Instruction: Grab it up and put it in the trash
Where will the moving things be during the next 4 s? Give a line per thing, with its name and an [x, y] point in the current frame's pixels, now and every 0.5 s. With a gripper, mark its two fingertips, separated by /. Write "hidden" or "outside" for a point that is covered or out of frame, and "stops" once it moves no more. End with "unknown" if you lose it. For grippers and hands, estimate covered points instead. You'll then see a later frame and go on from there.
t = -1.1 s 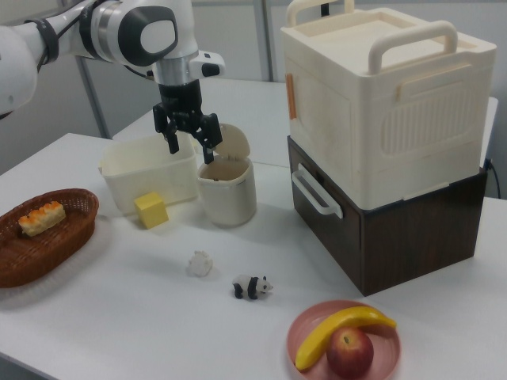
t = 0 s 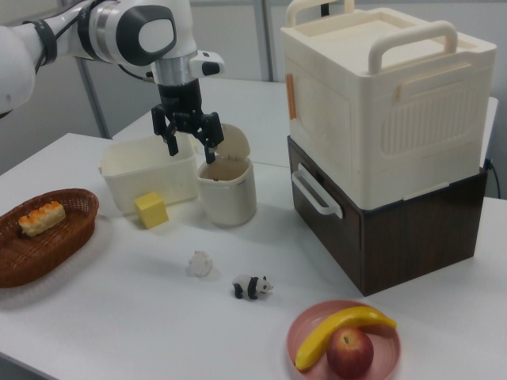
crumpled white paper ball: [200, 264] [200, 264] [200, 264] [200, 263] [204, 251] [207, 233] [206, 173] hidden hidden
robot gripper: [173, 154]/[210, 162] [166, 176]/[203, 184] [170, 212]/[207, 217] [177, 249]/[212, 252] [188, 247]/[209, 249] [198, 240]/[205, 240] [196, 179]/[203, 179] [200, 168]/[220, 171] [204, 158]/[234, 163]

